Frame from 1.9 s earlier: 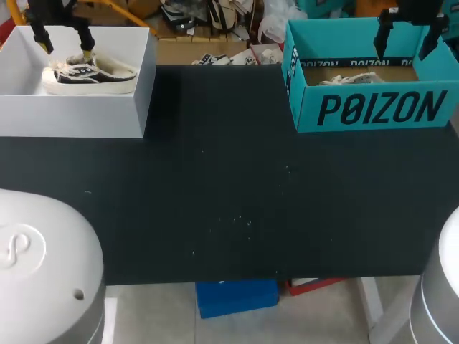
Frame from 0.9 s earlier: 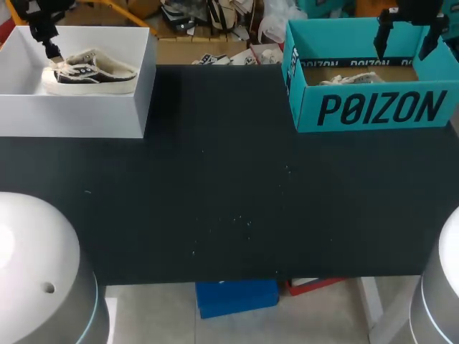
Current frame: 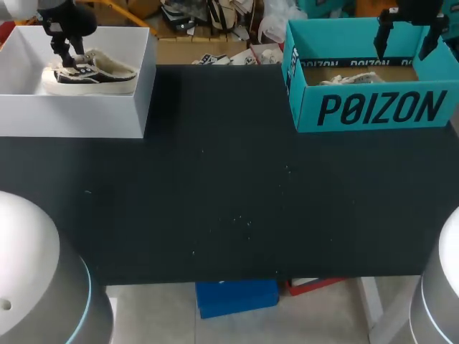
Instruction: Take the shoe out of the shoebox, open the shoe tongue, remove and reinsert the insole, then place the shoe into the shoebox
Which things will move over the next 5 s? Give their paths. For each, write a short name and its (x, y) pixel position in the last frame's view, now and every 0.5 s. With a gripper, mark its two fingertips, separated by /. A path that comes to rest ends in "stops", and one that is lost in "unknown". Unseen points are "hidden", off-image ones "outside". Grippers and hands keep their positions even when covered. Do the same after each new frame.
black and cream canvas sneaker: (90, 75) (90, 75) (90, 75) (89, 61) (89, 41) (129, 33) (173, 57) (203, 102) (210, 141) (215, 169) (216, 176)
robot's left gripper: (81, 55)/(76, 71) (87, 69)/(84, 80) (91, 81)/(90, 86) (91, 69)/(90, 69) (87, 44)/(87, 44) (133, 31)/(133, 32) (185, 56)/(186, 57) (208, 108)/(209, 109) (218, 151)/(218, 152) (217, 179)/(217, 180) (222, 169)/(222, 187)

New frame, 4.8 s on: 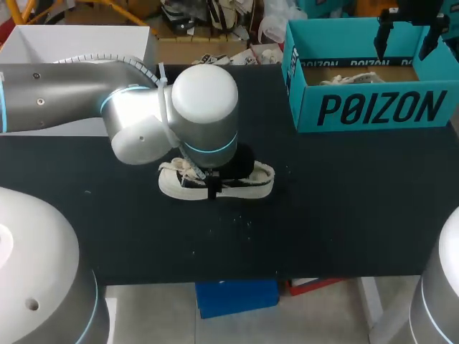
robot's left gripper: (217, 180)/(217, 188) (219, 147)/(219, 179) (177, 133)/(179, 166) (162, 129)/(162, 161) stops
robot's right gripper: (381, 59)/(417, 59) (381, 59)/(417, 59) (381, 59)/(417, 59) (381, 59)/(417, 59) (376, 68)/(411, 60) (380, 90)/(403, 69) (372, 104)/(376, 76) (345, 123)/(335, 92) (324, 138)/(313, 106) (305, 150)/(299, 118) (283, 169)/(280, 138)

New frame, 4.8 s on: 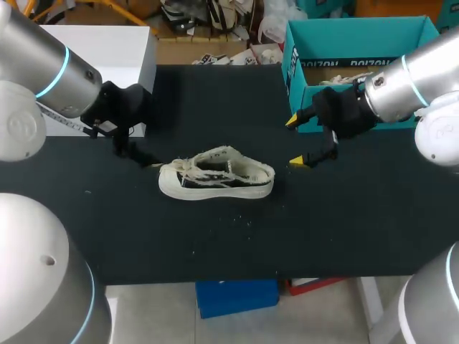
robot's left gripper: (161, 130)/(161, 162) (161, 130)/(161, 162) (161, 130)/(161, 162) (161, 130)/(161, 162) (161, 130)/(161, 162) (161, 130)/(161, 162) (158, 129)/(162, 160) (160, 131)/(175, 156) (168, 134)/(195, 152) (181, 141)/(216, 151) (199, 152)/(235, 159)
robot's right gripper: (290, 163)/(287, 131) (272, 179)/(271, 148) (265, 184)/(264, 155) (257, 189)/(257, 161) (255, 191)/(255, 165) (253, 196)/(253, 169) stops

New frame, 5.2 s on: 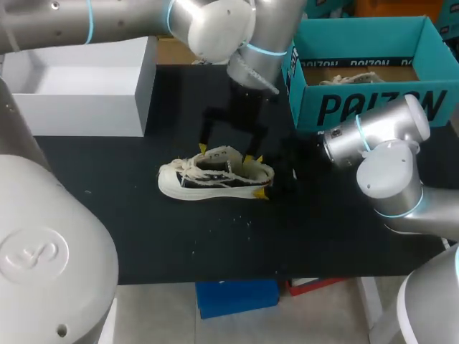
robot's left gripper: (205, 154)/(240, 163) (209, 158)/(242, 171) (202, 164)/(232, 176) (212, 166)/(218, 168) (210, 158)/(211, 158) (199, 153)/(200, 154) (182, 162)/(183, 162) (173, 172)/(173, 172) (153, 172)/(175, 175) (143, 170)/(176, 174) (177, 146)/(194, 153)

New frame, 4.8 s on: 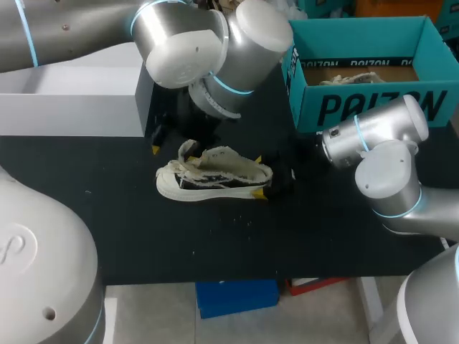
robot's left gripper: (158, 149)/(184, 157) (203, 147)/(204, 148) (210, 151)/(210, 151) (214, 157)/(214, 157) (221, 157)/(221, 157) (228, 164)/(228, 164) (230, 177)/(230, 177) (230, 176)/(230, 176) (226, 182)/(226, 182) (229, 192)/(229, 192) (229, 189)/(230, 195)

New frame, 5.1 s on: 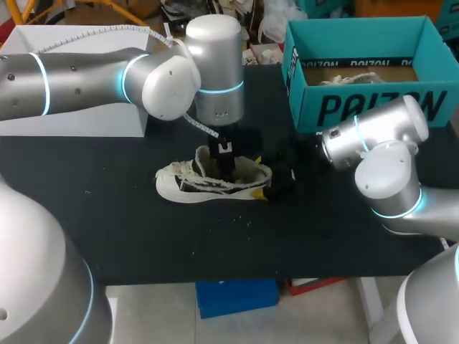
white and blue insole: hidden hidden hidden hidden hidden hidden (216, 176) (216, 175) (221, 174) (227, 176) (229, 177)
robot's left gripper: (228, 189)/(229, 196) (222, 187)/(225, 196) (217, 182)/(220, 191) (216, 179)/(218, 188) (216, 185)/(216, 187) (216, 187)/(216, 189) (213, 187)/(213, 188) (211, 183)/(211, 184) (223, 182)/(223, 183) (235, 179)/(236, 188) (241, 176)/(242, 192)

